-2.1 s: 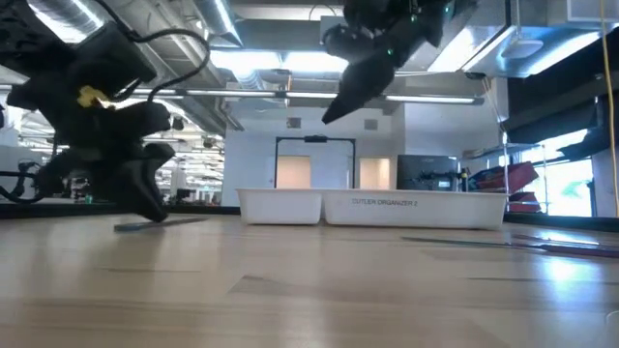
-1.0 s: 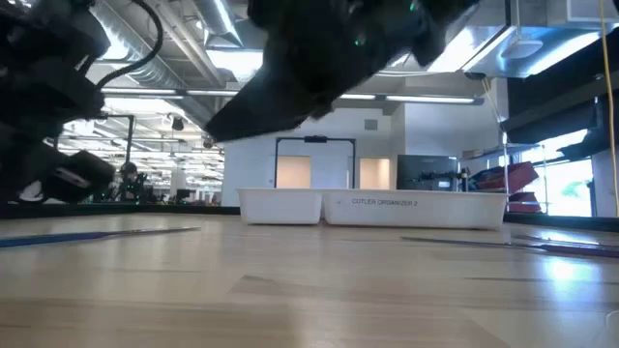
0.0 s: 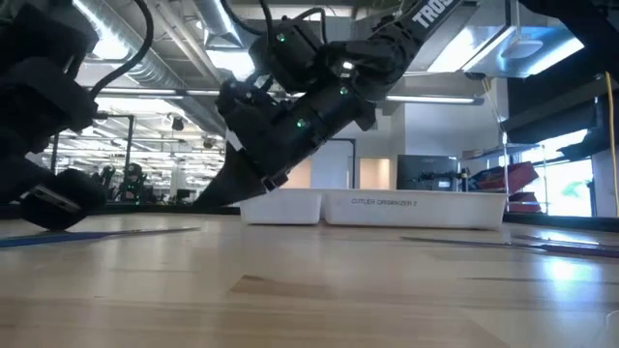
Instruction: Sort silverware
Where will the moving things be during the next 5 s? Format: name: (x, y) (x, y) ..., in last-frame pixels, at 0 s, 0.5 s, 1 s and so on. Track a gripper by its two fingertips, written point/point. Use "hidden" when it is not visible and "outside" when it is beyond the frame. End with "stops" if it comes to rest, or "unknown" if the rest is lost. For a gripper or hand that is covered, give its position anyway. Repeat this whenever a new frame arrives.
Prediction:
iridescent table knife: (85, 236) (88, 238) (91, 240) (97, 242) (108, 242) (131, 243) (195, 249) (219, 254) (234, 251) (245, 248) (239, 246)
robot's left gripper: outside (77, 226)/(77, 226) (185, 158)/(185, 158) (141, 219)/(141, 219) (151, 219)/(151, 219) (163, 213)/(163, 213) (171, 206)/(171, 206) (220, 240)/(220, 240) (229, 249)/(229, 249) (186, 266)/(186, 266) (166, 261)/(166, 261)
robot's right gripper: (198, 207)/(198, 207) (212, 183)/(212, 183) (245, 150)/(245, 150) (157, 150)/(157, 150) (82, 215)/(82, 215) (119, 260)/(119, 260) (199, 249)/(199, 249) (171, 184)/(171, 184) (229, 260)/(229, 260) (286, 244)/(286, 244) (312, 208)/(312, 208)

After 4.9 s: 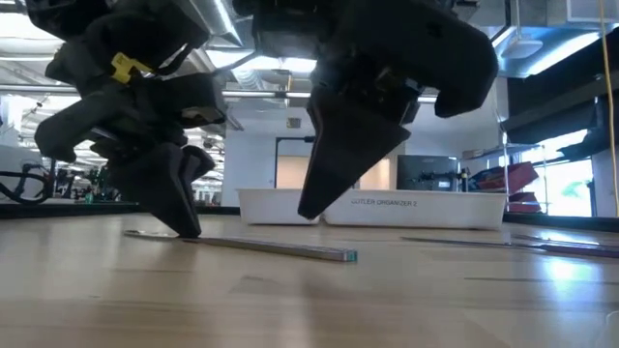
iridescent table knife: (241, 246) (230, 246) (221, 245) (212, 245) (205, 245) (205, 245) (204, 245) (199, 245) (191, 245) stops
robot's left gripper: (172, 259)/(172, 259) (151, 266)/(151, 266) (126, 271)/(126, 271) (157, 216)/(157, 216) (188, 145)/(188, 145) (157, 172)/(157, 172) (138, 193)/(138, 193) (138, 247)/(138, 247) (132, 249)/(132, 249) (148, 215)/(148, 215) (134, 248)/(134, 248)
robot's right gripper: (310, 213)/(310, 213) (280, 163)/(280, 163) (346, 146)/(346, 146) (387, 131)/(386, 140) (301, 204)/(317, 204) (277, 237)/(294, 231) (279, 262)/(298, 252) (303, 281)/(313, 270) (309, 292)/(318, 279) stops

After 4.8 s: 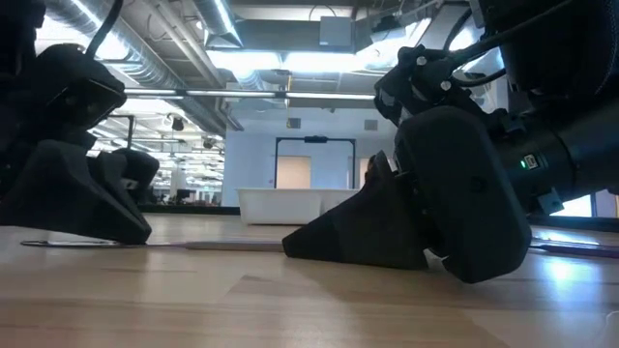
iridescent table knife: (184, 246) (193, 246) (203, 244) (238, 224) (280, 143) (288, 129) (332, 158) (343, 175) (343, 184) hidden hidden
robot's left gripper: (135, 246)/(135, 246) (133, 250)/(133, 250) (140, 234)/(140, 234) (217, 42)/(217, 42) outside outside (256, 51)/(256, 51) (261, 80)/(261, 80) (267, 97)/(267, 97) (267, 103)/(267, 103) (267, 139)/(267, 139)
robot's right gripper: (309, 292)/(318, 280) (313, 294)/(320, 284) (316, 295)/(318, 289) (309, 254)/(312, 251) (300, 133)/(303, 136) (313, 114)/(315, 116) (365, 155)/(365, 156) (365, 168)/(365, 169) (359, 177)/(359, 179) (358, 163)/(359, 165) (385, 126)/(389, 129)

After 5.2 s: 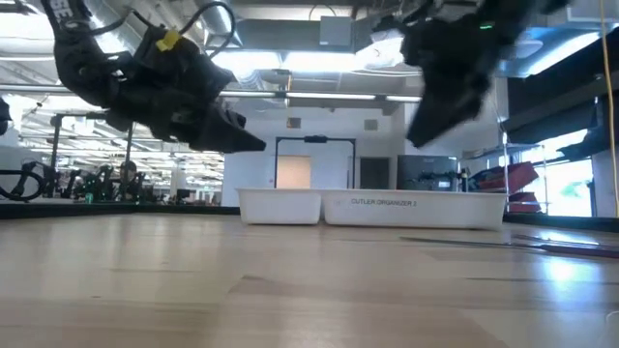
iridescent table knife: (540, 247) (540, 247) (536, 248) (506, 248) (425, 242) (343, 240) (308, 241) (305, 242) (305, 241) (293, 240) (272, 239)
robot's left gripper: (265, 148)/(265, 148) (283, 142)/(283, 142) (313, 154)/(310, 154) (306, 154)/(304, 155) (298, 147)/(295, 146) (298, 144)/(296, 143) (283, 117)/(283, 116) (261, 187)/(261, 187) (257, 250)/(257, 250) (230, 270)/(230, 270) (210, 242)/(210, 242)
robot's right gripper: (407, 138)/(412, 145) (529, 205)/(526, 210) (569, 265)/(558, 259) (522, 261)/(521, 261) (412, 231)/(411, 231) (331, 230)/(331, 230) (345, 157)/(345, 157) (388, 141)/(387, 141) (396, 182)/(396, 182) (385, 178)/(381, 179) (385, 174)/(372, 175)

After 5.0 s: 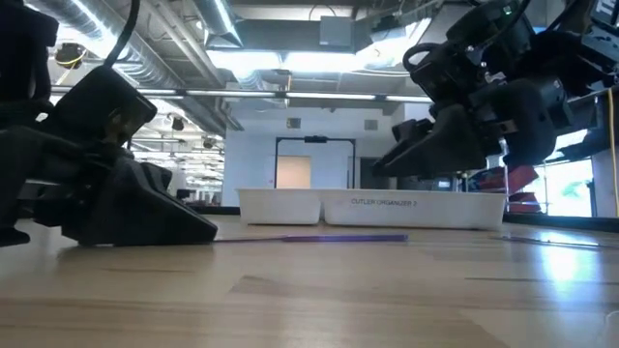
iridescent table knife: (272, 239) (272, 239) (271, 239) (269, 240) (267, 240) (273, 223) (291, 178) hidden hidden hidden hidden
robot's left gripper: (210, 242)/(210, 242) (227, 175)/(227, 175) (233, 163)/(233, 163) (232, 166)/(232, 166) (234, 166)/(234, 166) (241, 151)/(241, 151) (241, 88)/(241, 88) (266, 87)/(266, 87) (289, 117)/(289, 117) (275, 133)/(275, 133) (275, 132)/(275, 132)
robot's right gripper: (385, 174)/(372, 175) (380, 215)/(361, 209) (342, 249)/(326, 240) (353, 261)/(341, 254) (354, 268)/(349, 264) (347, 258)/(345, 257) (338, 177)/(337, 178) (340, 140)/(340, 140) (345, 155)/(346, 155) (337, 182)/(337, 181) (344, 175)/(344, 171)

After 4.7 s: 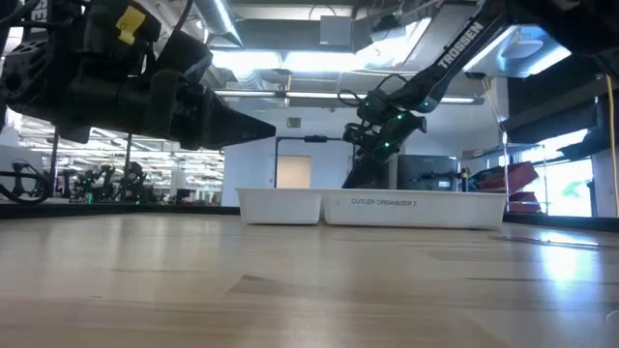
copper-tinted table knife: (571, 245) (571, 245) (571, 245) (571, 245) (571, 245) (555, 244) (535, 244) (535, 244) (535, 244) (527, 244) (523, 243)
robot's left gripper: (275, 133)/(275, 133) (273, 132)/(273, 132) (265, 126)/(265, 126) (262, 133)/(262, 133) (260, 143)/(260, 143) (259, 148)/(259, 148) (261, 150)/(261, 150) (260, 151)/(260, 151) (260, 155)/(260, 155) (259, 158)/(259, 158) (257, 165)/(257, 165)
robot's right gripper: (342, 189)/(342, 188) (352, 150)/(351, 148) (436, 126)/(431, 132) (582, 220)/(571, 221) (575, 231)/(574, 231) (533, 244)/(533, 244) (420, 220)/(420, 220) (447, 199)/(447, 199) (459, 223)/(459, 223) (461, 236)/(461, 236) (423, 243)/(423, 243)

